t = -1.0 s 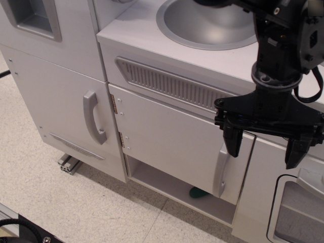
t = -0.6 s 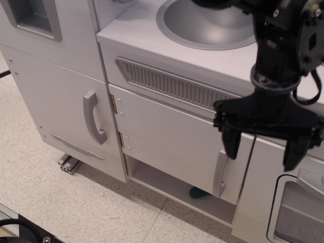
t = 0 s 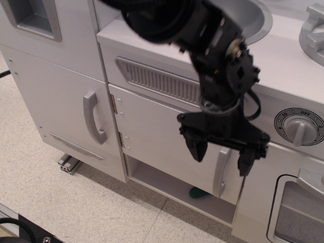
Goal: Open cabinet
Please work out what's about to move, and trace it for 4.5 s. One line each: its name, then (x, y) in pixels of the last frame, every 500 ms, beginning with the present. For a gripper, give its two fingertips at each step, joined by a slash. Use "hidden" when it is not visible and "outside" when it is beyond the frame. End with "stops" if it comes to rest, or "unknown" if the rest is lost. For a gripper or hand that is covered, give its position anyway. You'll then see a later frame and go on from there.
white cabinet door with gray handle: (180, 145) (180, 145) (180, 145) (178, 147) (172, 156) (168, 160) (168, 160) (166, 162) (164, 165) (141, 176)
black robot gripper: (199, 162)/(244, 176) (187, 160)/(224, 174) (198, 164)/(230, 176) (206, 174)/(224, 181) (189, 194)/(199, 198) (169, 184)/(188, 194) (191, 155)/(227, 169) (199, 150)/(239, 165) (197, 160)/(233, 175) (159, 172)/(194, 193)

